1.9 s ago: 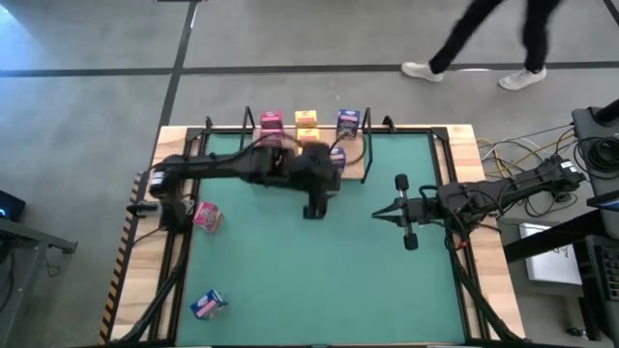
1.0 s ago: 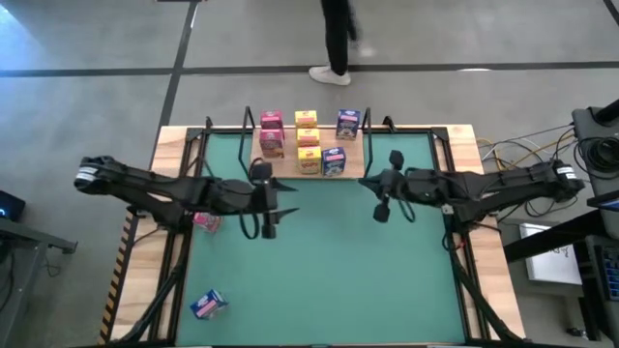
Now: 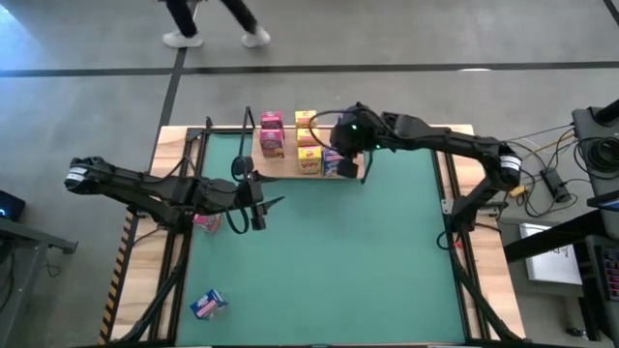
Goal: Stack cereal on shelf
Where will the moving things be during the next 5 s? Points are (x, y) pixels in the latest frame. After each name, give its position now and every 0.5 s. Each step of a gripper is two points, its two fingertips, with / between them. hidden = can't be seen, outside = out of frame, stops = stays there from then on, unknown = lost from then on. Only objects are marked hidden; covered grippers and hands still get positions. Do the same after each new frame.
blue cereal box: (334, 161) (334, 161) (334, 161) (334, 161) (337, 158) (346, 141) stops
robot's left gripper: (281, 180)/(285, 195) (280, 181)/(284, 196) (280, 181)/(284, 196) (280, 181)/(284, 196) (280, 181)/(284, 196) (280, 181)/(284, 196) (280, 181)/(284, 196) (280, 181)/(284, 196) (280, 182)/(283, 197) (269, 186)/(275, 199) (246, 192)/(255, 201)
robot's right gripper: (332, 148)/(332, 147) (332, 160)/(333, 146) (332, 165)/(332, 147) (333, 162)/(333, 150) (336, 159)/(336, 149) (345, 141)/(346, 132) (345, 141)/(346, 132) (346, 142)/(347, 131) (344, 138)/(347, 124) (340, 162)/(340, 149) (332, 190)/(331, 175)

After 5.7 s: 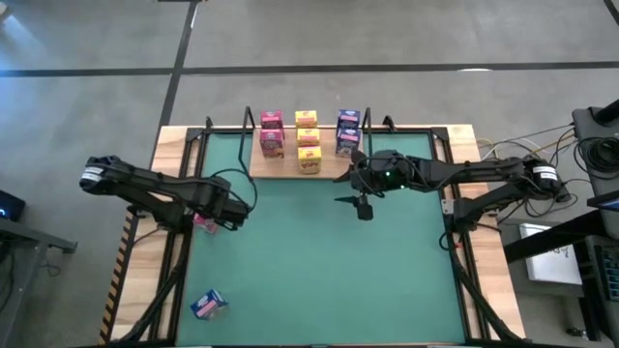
pink cereal box: (207, 217) (207, 217) (207, 217) (207, 217) (209, 217) hidden hidden hidden (274, 158) stops
robot's left gripper: (207, 206)/(218, 213) (200, 206)/(212, 212) (201, 209)/(213, 215) (207, 212)/(216, 217) (217, 207)/(224, 211) (250, 192)/(253, 200) (273, 174)/(273, 183) (278, 159)/(277, 168) (274, 152)/(274, 159) (275, 154)/(275, 162) (275, 156)/(275, 164)
robot's right gripper: (334, 198)/(332, 183) (333, 198)/(332, 183) (333, 198)/(332, 183) (333, 198)/(332, 183) (334, 199)/(332, 184) (338, 201)/(336, 185) (342, 204)/(341, 189) (344, 210)/(341, 196) stops

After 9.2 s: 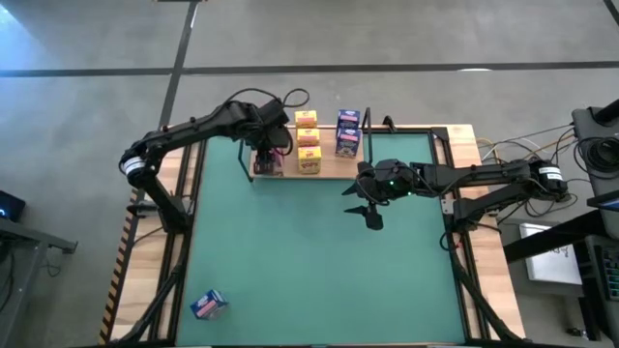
blue cereal box: (208, 304) (208, 304) (208, 304) (208, 304) (208, 304) hidden hidden hidden hidden (239, 284) hidden
robot's left gripper: (274, 147)/(274, 158) (277, 150)/(278, 163) (269, 209)/(272, 222) (246, 253)/(251, 265) (224, 284)/(234, 299) (204, 298)/(218, 316) (198, 295)/(212, 312) (205, 297)/(216, 312) (208, 301)/(215, 309) (243, 280)/(247, 288) (266, 248)/(266, 257)
robot's right gripper: (344, 210)/(342, 196) (344, 210)/(341, 196) (343, 211)/(340, 196) (343, 222)/(339, 207) (344, 237)/(339, 221) (343, 237)/(338, 221) (344, 237)/(338, 221) (344, 238)/(339, 222) (344, 238)/(339, 222) (345, 239)/(340, 223) (355, 237)/(349, 220)

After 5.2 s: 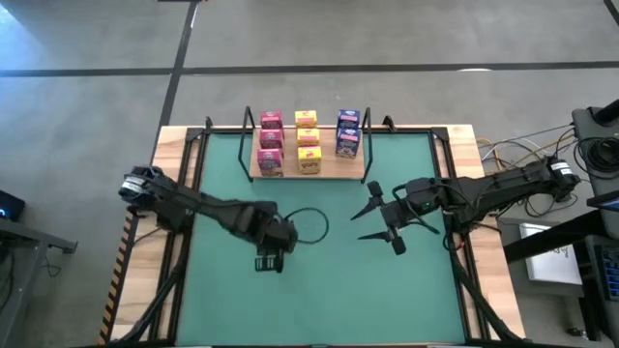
blue cereal box: hidden (301, 208) (325, 177) (340, 175) (346, 173) (347, 166) (346, 164) (345, 163) stops
robot's left gripper: (275, 238)/(275, 246) (297, 202)/(296, 211) (321, 169)/(320, 178) (338, 167)/(336, 175) (343, 166)/(341, 174) (344, 160)/(342, 168) (342, 158)/(340, 166) stops
robot's right gripper: (358, 238)/(351, 221) (369, 237)/(363, 220) (377, 235)/(371, 218) stops

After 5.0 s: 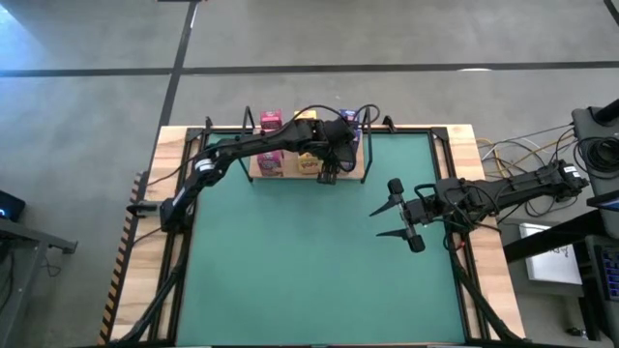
robot's left gripper: (343, 154)/(341, 165) (344, 153)/(343, 164) (345, 152)/(344, 164) (347, 150)/(346, 165) (346, 138)/(346, 154) (319, 154)/(320, 171) (291, 158)/(294, 175) (274, 152)/(279, 169) (264, 145)/(271, 161) stops
robot's right gripper: (376, 234)/(370, 217) (376, 234)/(370, 217) (376, 234)/(370, 217) (376, 234)/(370, 217) (374, 230)/(369, 213) (367, 200)/(370, 184) (364, 173)/(371, 160) (354, 156)/(359, 142) (343, 154)/(345, 140) (340, 161)/(342, 148) (343, 163)/(345, 150)

